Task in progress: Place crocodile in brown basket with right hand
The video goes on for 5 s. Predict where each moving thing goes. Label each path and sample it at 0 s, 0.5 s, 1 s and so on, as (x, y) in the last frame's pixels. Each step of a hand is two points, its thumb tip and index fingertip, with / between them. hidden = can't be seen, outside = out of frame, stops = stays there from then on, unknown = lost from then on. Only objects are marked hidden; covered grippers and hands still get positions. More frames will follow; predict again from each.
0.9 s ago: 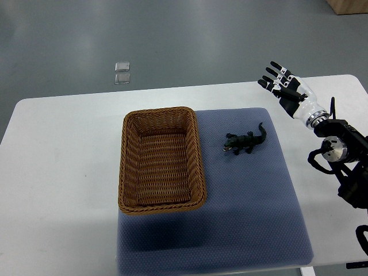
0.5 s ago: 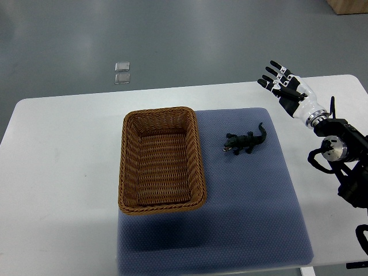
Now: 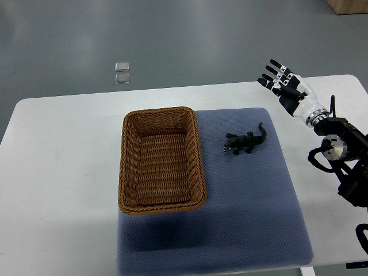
white and black robot hand: (259, 80)/(271, 61) (257, 81)/(270, 62) (260, 81)/(272, 59) (257, 84)/(267, 60) (255, 95)/(257, 59) (253, 125)/(227, 89) (265, 137)/(229, 114) (262, 143)/(225, 123) (259, 148)/(222, 132) (257, 151)/(220, 138) (257, 152)/(222, 142)

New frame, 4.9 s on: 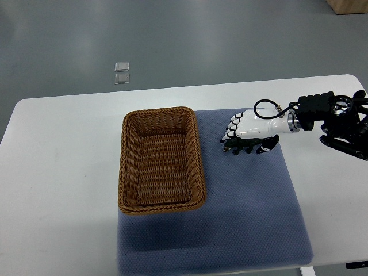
dark green toy crocodile: (246, 141) (246, 141) (245, 134) (244, 125) (216, 113) (182, 117) (163, 155) (162, 184) (164, 186) stops
white and black robot hand: (257, 152)/(221, 141) (255, 151)/(224, 142) (253, 144)/(223, 135) (251, 135)/(222, 125) (223, 123)/(193, 112) (190, 125)/(158, 114) (175, 150)/(138, 139) (183, 146)/(141, 125) (199, 122)/(168, 90) (234, 100)/(224, 72) (269, 78)/(281, 54)

